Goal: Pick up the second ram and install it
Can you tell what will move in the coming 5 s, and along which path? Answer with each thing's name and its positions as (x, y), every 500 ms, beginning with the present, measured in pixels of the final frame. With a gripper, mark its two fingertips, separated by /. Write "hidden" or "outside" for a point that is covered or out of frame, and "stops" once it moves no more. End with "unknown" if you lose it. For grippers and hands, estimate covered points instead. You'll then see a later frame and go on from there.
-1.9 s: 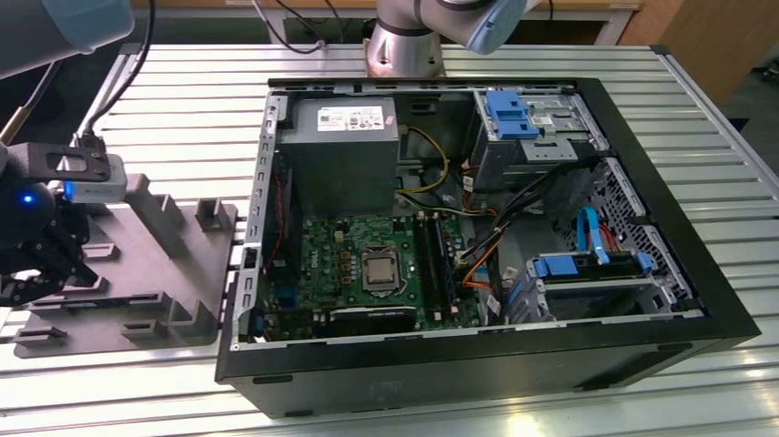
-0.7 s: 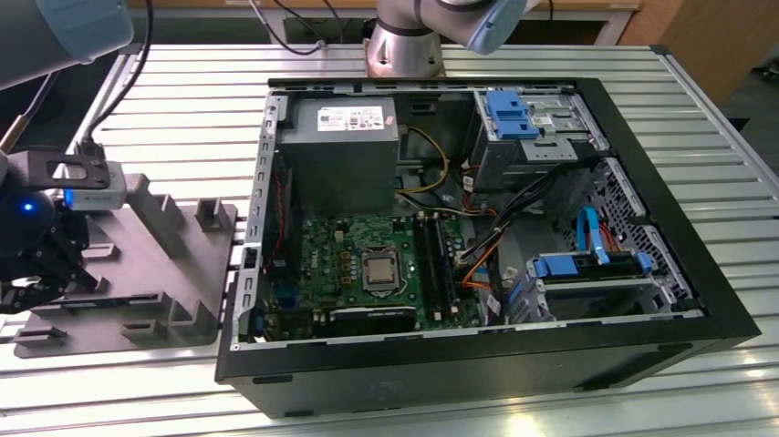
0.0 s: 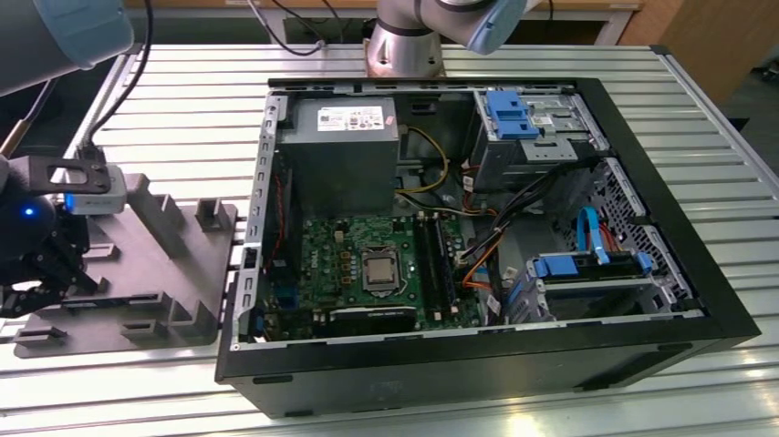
gripper: (89, 296)/(89, 296) (90, 298)/(89, 298) (91, 299)/(90, 300) (92, 300)/(92, 301) (93, 301)/(93, 302) (93, 302)/(93, 303) (92, 303)/(92, 304) (91, 304)/(90, 304) (90, 304)/(90, 305) (91, 304)/(90, 305) (94, 296)/(87, 313)

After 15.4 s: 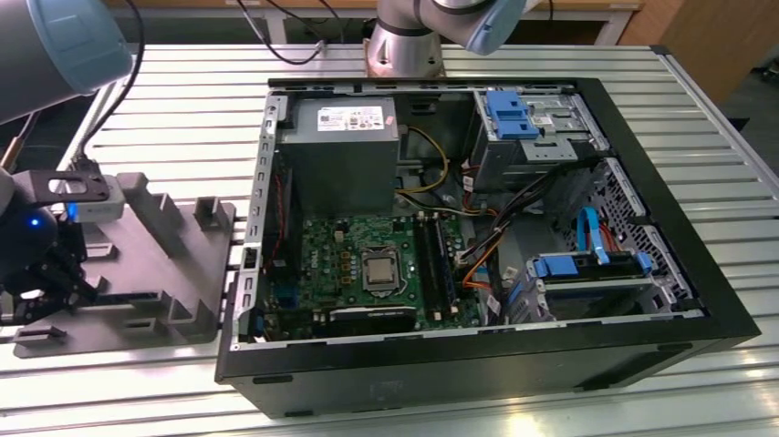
gripper: (89, 303)/(88, 304) (88, 302)/(88, 304) (87, 301)/(86, 303) (85, 300)/(85, 302) (83, 299)/(83, 300) (82, 298)/(81, 299) (80, 297)/(80, 298) (79, 296)/(79, 298) stops

